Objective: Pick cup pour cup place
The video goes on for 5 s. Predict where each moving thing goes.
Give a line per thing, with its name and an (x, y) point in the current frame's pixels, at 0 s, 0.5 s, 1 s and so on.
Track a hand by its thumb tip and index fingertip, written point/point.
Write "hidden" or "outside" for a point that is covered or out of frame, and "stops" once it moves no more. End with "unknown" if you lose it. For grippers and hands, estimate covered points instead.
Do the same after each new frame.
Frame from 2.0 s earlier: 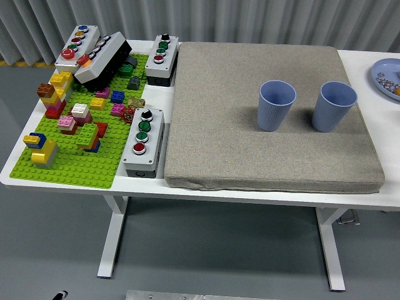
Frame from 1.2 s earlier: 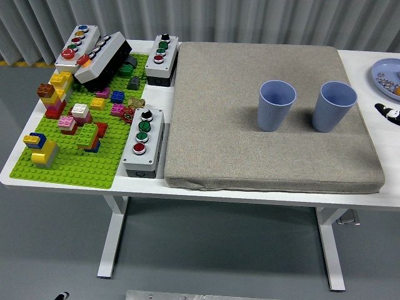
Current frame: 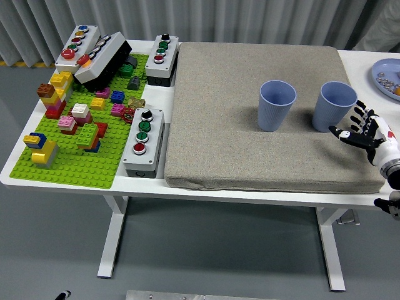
blue plastic cup: (334, 106) (334, 106) (334, 106) (334, 106) (333, 105) (333, 105) (335, 105) (332, 98) (328, 76) (318, 76) (314, 75)
right robot hand: (331, 128)/(358, 102) (323, 121)/(354, 104) (322, 116)/(354, 100) (319, 116)/(351, 98) (317, 111)/(347, 92) (317, 106)/(344, 82) (322, 105)/(344, 82) (319, 100)/(341, 77) (311, 86)/(330, 51) (302, 92)/(315, 53) (299, 94)/(307, 53)

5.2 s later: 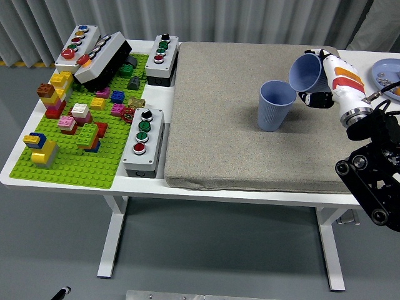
blue plastic cup: (313, 75) (312, 73) (312, 70) (306, 75) (305, 76) (307, 73) (305, 71) (305, 71) (305, 70) stops
right robot hand: (300, 94)/(306, 52) (299, 92)/(300, 49) (301, 89)/(299, 47) (297, 95)/(291, 53) (297, 96)/(290, 54) (299, 93)/(291, 51) (298, 92)/(289, 50) stops

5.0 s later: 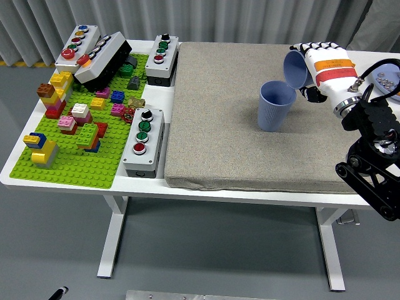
blue plastic cup: (308, 68) (303, 71) (310, 65) (337, 54) (354, 68) (346, 91) (336, 102) (330, 105) (329, 105) (327, 106) (326, 108)
right robot hand: (301, 89)/(290, 48) (298, 91)/(286, 51) (303, 85)/(296, 43) (322, 69)/(333, 28) (337, 73)/(364, 44) (330, 92)/(359, 71) (321, 103)/(347, 81) (315, 107)/(340, 84) (315, 106)/(340, 82) (313, 106)/(338, 80) (312, 107)/(336, 80)

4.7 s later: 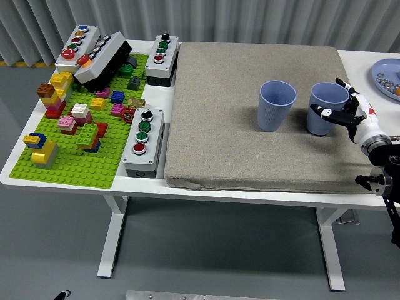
right robot hand: (312, 106)/(337, 80) (311, 107)/(336, 80) (313, 110)/(337, 82) (316, 113)/(339, 84) (318, 114)/(341, 85) (317, 117)/(340, 87) (322, 123)/(348, 94) (342, 128)/(366, 94) (363, 82)/(391, 43) outside outside
left robot hand: (68, 292)/(50, 299) (68, 293)/(50, 299) (67, 294)/(49, 299) (66, 295)/(48, 299) (67, 295)/(49, 299) (66, 295)/(48, 299) (64, 298)/(46, 299) (57, 299)/(39, 299) (55, 296)/(37, 299) (57, 289)/(39, 299) (62, 291)/(44, 299)

